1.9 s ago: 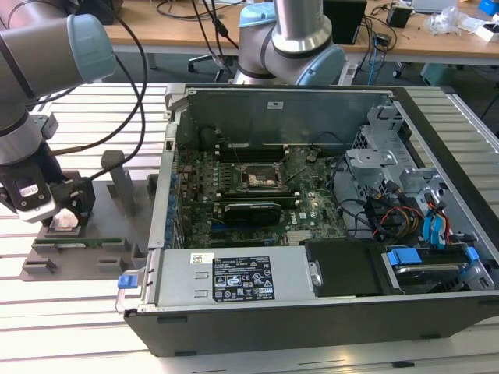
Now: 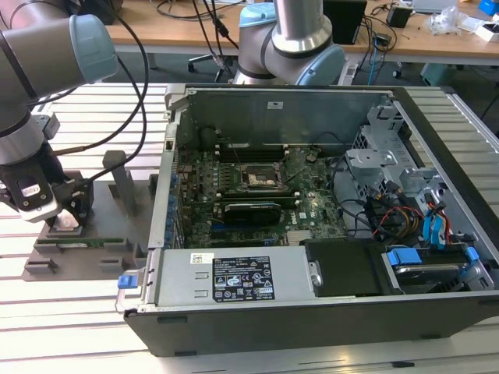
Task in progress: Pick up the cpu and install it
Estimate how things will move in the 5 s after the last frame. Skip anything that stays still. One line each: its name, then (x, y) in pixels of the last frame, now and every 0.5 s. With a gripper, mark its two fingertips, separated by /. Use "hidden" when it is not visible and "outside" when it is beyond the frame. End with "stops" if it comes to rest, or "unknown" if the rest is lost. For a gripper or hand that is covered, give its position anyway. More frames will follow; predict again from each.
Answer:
silver square CPU: (66, 222) (66, 222) (65, 222) (64, 220) (63, 218) (62, 216) (58, 211) (54, 206) (51, 201) (47, 197) (45, 195)
gripper: (86, 223)/(61, 224) (86, 223)/(61, 224) (86, 223)/(61, 224) (86, 223)/(60, 224) (85, 221)/(59, 221) (83, 218)/(57, 219) (82, 216)/(55, 217) (80, 213)/(53, 214) (74, 203)/(46, 204) (71, 197)/(42, 198) (69, 195)/(40, 196)

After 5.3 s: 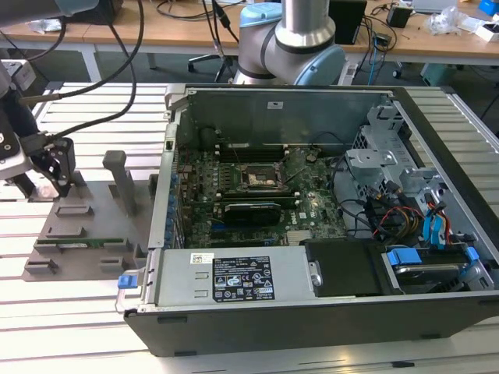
silver square CPU: (44, 193) (42, 190) (40, 187) (38, 185) (36, 182) (33, 178) (32, 176) (30, 173) (28, 171) (26, 168) (24, 165)
gripper: (68, 194)/(39, 195) (66, 190)/(37, 191) (65, 188)/(35, 189) (63, 186)/(33, 186) (61, 182)/(31, 183) (59, 179)/(28, 180) (58, 176)/(26, 177) (56, 174)/(25, 175) (55, 172)/(23, 173) (53, 169)/(21, 169) (52, 166)/(19, 167)

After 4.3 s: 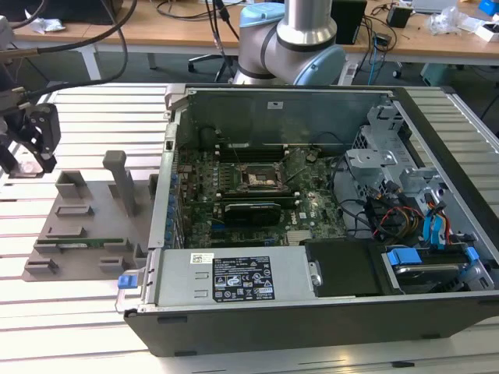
silver square CPU: (27, 169) (25, 166) (23, 163) (21, 160) (19, 156) (18, 154) (16, 152) (14, 149) (11, 145) (7, 139) (4, 135)
gripper: (54, 170)/(22, 171) (52, 167)/(20, 168) (51, 165)/(18, 165) (49, 162)/(16, 163) (48, 160)/(15, 161) (46, 157)/(13, 158) (45, 155)/(11, 156) (43, 152)/(9, 153) (41, 149)/(7, 150) (37, 143)/(2, 144) (34, 138)/outside

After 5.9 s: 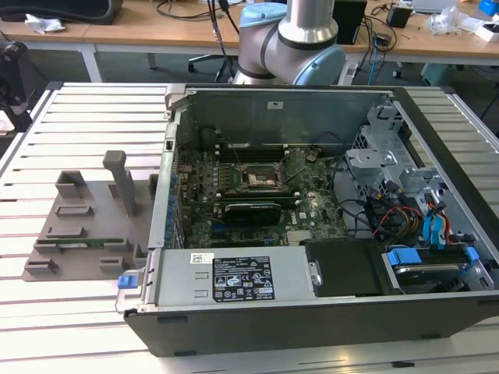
silver square CPU: (0, 128) (0, 127) (4, 127) (12, 127) (21, 127) (29, 127) (34, 127) (38, 127) (43, 127) (48, 127) (54, 127)
gripper: (30, 132)/outside (31, 132)/outside (36, 131)/outside (44, 131)/(7, 132) (53, 131)/(16, 132) (59, 131)/(23, 132) (66, 131)/(30, 132) (68, 131)/(32, 132) (72, 131)/(36, 132) (78, 131)/(42, 132) (84, 131)/(48, 132)

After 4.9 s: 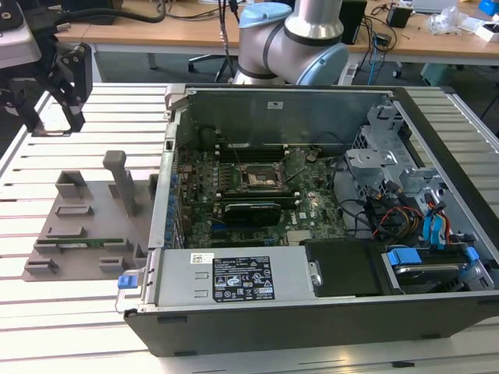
silver square CPU: (52, 127) (59, 127) (66, 127) (75, 127) (83, 127) (89, 128) (94, 129) (99, 130) (104, 130) (109, 130) (115, 130)
gripper: (82, 131)/(47, 132) (90, 132)/(54, 132) (98, 132)/(63, 132) (105, 132)/(69, 132) (112, 132)/(77, 132) (117, 133)/(82, 133) (121, 134)/(87, 135) (125, 135)/(91, 136) (130, 136)/(96, 136) (137, 135)/(103, 136) (142, 135)/(108, 136)

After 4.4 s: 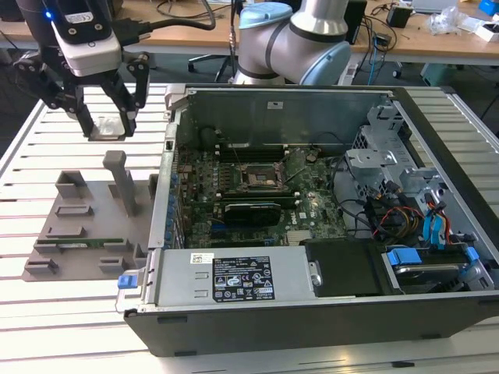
silver square CPU: (108, 130) (114, 130) (120, 129) (124, 129) (129, 129) (134, 129) (138, 129) (143, 129) (149, 129) (153, 129) (157, 129)
gripper: (135, 135)/(101, 136) (141, 135)/(107, 136) (145, 135)/(111, 136) (149, 135)/(115, 136) (154, 135)/(120, 136) (158, 135)/(124, 136) (162, 135)/(129, 136) (167, 136)/(133, 136) (172, 136)/(138, 136) (176, 136)/(143, 137) (179, 136)/(146, 137)

